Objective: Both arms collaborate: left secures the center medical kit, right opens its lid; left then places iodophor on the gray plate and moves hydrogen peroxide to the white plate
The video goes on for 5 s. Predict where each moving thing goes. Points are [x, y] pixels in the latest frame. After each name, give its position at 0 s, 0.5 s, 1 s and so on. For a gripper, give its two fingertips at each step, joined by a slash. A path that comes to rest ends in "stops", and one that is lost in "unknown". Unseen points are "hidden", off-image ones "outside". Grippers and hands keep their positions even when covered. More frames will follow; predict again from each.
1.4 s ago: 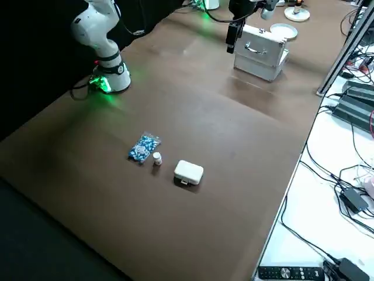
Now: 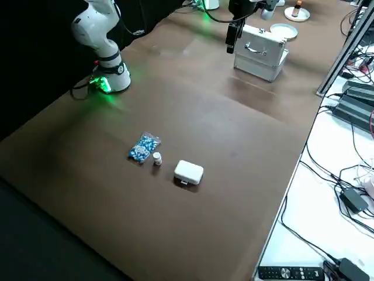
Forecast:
right gripper: outside outside outside outside outside outside [268, 21]/[271, 22] [264, 27]/[268, 29] [263, 33]/[267, 34] [265, 36]/[270, 37] [266, 37]/[270, 39]

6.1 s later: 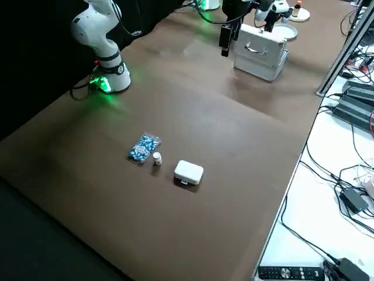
right gripper: [264, 37]/[269, 39] [264, 39]/[270, 41] [264, 41]/[271, 43] [264, 43]/[271, 45] [265, 45]/[272, 47] [265, 46]/[272, 48] [266, 45]/[271, 47] [268, 38]/[273, 40] [280, 26]/[285, 27] [294, 12]/[300, 12] [300, 5]/[306, 4]

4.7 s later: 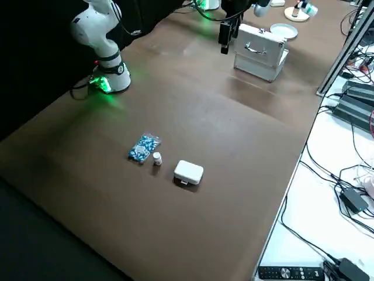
small white bottle with teal label: [309, 9] [306, 5] [302, 5] [297, 7] [292, 12] [288, 18] [284, 24] [283, 25] stops
right gripper: [299, 8]/[305, 8] [300, 3]/[306, 3] [298, 2]/[304, 2] [295, 2]/[301, 4] [291, 6]/[297, 8] [287, 11]/[293, 13] [283, 16]/[289, 19] [282, 16]/[289, 20] [281, 15]/[290, 21] [284, 13]/[292, 18] [288, 11]/[295, 14]

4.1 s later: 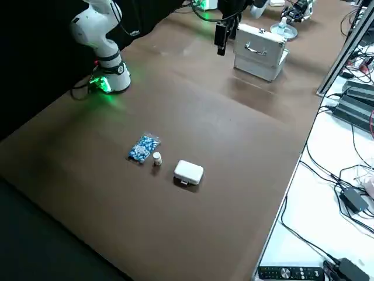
right gripper: [281, 15]/[290, 22] [285, 13]/[293, 17] [289, 10]/[296, 12] [293, 8]/[299, 8] outside outside outside outside outside outside outside

